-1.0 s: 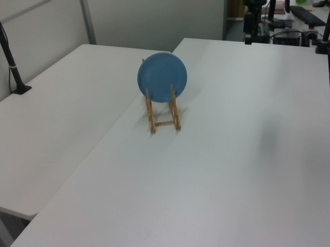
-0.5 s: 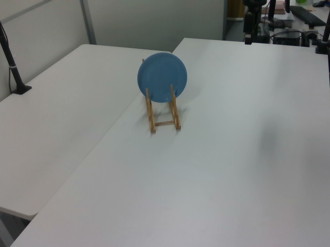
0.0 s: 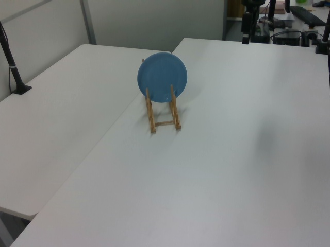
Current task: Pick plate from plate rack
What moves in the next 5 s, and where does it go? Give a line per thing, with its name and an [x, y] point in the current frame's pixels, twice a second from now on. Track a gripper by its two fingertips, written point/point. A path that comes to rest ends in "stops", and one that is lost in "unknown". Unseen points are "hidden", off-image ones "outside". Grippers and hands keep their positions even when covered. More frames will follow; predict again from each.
blue plate: [162, 77] [162, 77] [162, 77] [162, 77] [162, 77] [164, 77] [167, 76] [167, 72] [167, 57] [176, 62] [221, 83]
gripper: [251, 35]/[245, 44] [226, 33]/[220, 42] [194, 45]/[188, 56] [186, 57]/[181, 65] [183, 59]/[179, 65] [182, 60]/[181, 62] [183, 57]/[182, 58] [182, 53]/[182, 54] [182, 35]/[181, 36] [192, 44]/[191, 45] [225, 68]/[225, 68]

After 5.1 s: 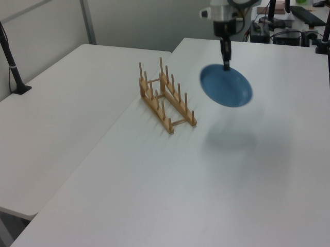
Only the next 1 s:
blue plate: [226, 85] [252, 113] [257, 122]
gripper: [227, 70]/[227, 70] [244, 96]/[245, 97] [249, 108]/[250, 109]

